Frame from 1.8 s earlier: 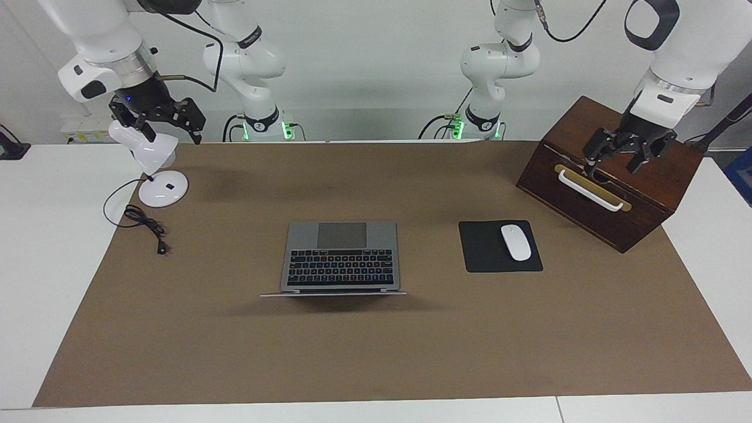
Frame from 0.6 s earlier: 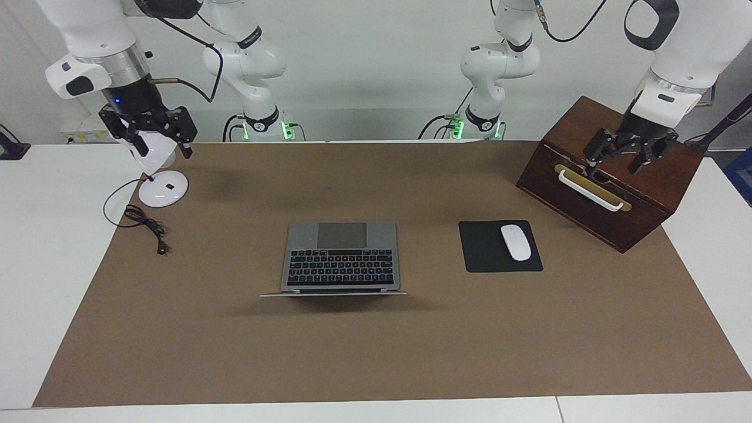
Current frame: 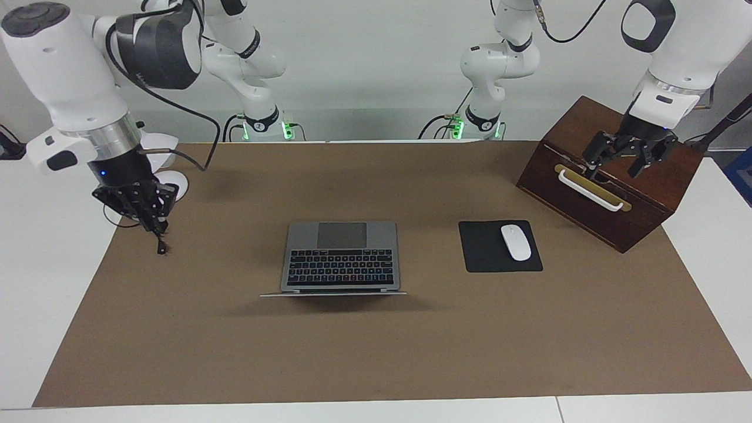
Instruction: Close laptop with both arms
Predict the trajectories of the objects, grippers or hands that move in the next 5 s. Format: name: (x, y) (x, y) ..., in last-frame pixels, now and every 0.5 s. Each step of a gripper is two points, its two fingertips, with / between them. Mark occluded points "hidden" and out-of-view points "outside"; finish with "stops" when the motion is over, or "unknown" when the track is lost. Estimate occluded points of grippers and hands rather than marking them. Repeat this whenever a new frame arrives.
robot's left gripper: (592, 175)/(631, 174) (596, 182)/(619, 181) (600, 187)/(600, 187) (544, 207)/(544, 207) (473, 206)/(473, 206) (428, 207)/(429, 207) (409, 218)/(409, 218) (395, 224)/(395, 224) (389, 228)/(390, 228) stops
robot's right gripper: (149, 228)/(164, 228) (174, 280)/(174, 280) (210, 306)/(211, 306) (283, 325)/(284, 325) (328, 329)/(328, 329) (319, 325)/(320, 325) (299, 319)/(299, 319) (306, 311)/(306, 311) (305, 305)/(305, 305) (305, 303)/(305, 303) (311, 280)/(311, 280)

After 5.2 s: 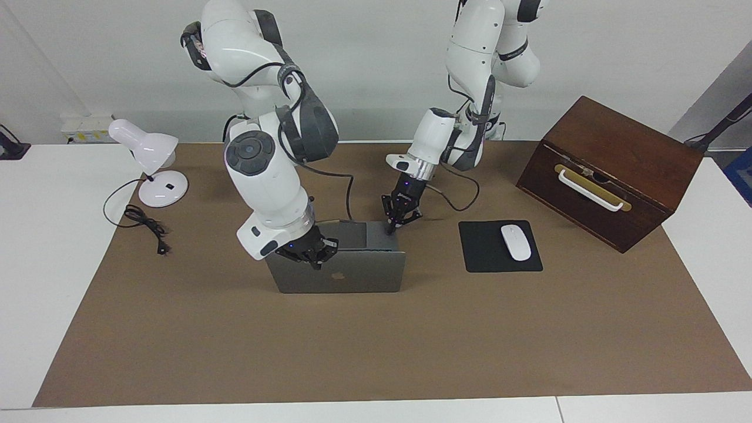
robot's left gripper: (390, 234)/(390, 234) (392, 234)/(392, 234) (392, 234)/(392, 234) (392, 233)/(393, 234) (393, 233)/(393, 233) (393, 233)/(393, 233) (393, 233)/(393, 233) (393, 233)/(393, 233) (393, 233)/(393, 233) (394, 233)/(394, 233) (415, 215)/(415, 215)
robot's right gripper: (317, 267)/(318, 267) (328, 242)/(328, 242) (333, 231)/(334, 231) (335, 233)/(335, 233) (333, 237)/(334, 237) (335, 238)/(336, 238) (335, 240)/(335, 240) (335, 241)/(335, 241) (329, 254)/(329, 254) (217, 283)/(249, 275) (150, 224)/(199, 212)

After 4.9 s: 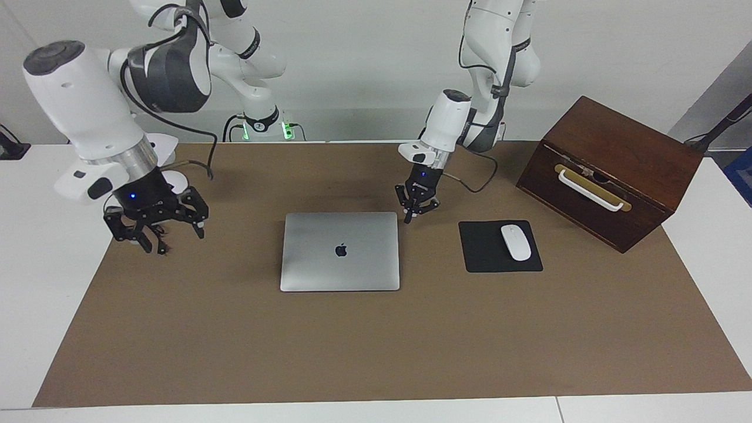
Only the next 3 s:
robot's left gripper: (406, 224)/(406, 224) (436, 193)/(437, 193) (463, 176)/(480, 182) (517, 172)/(554, 177) (570, 163)/(608, 164) (583, 169)/(622, 170) (579, 174)/(618, 174)
robot's right gripper: (152, 251)/(201, 238) (159, 188)/(204, 181) (168, 180)/(211, 177) (162, 160)/(207, 158) (157, 156)/(202, 155) stops

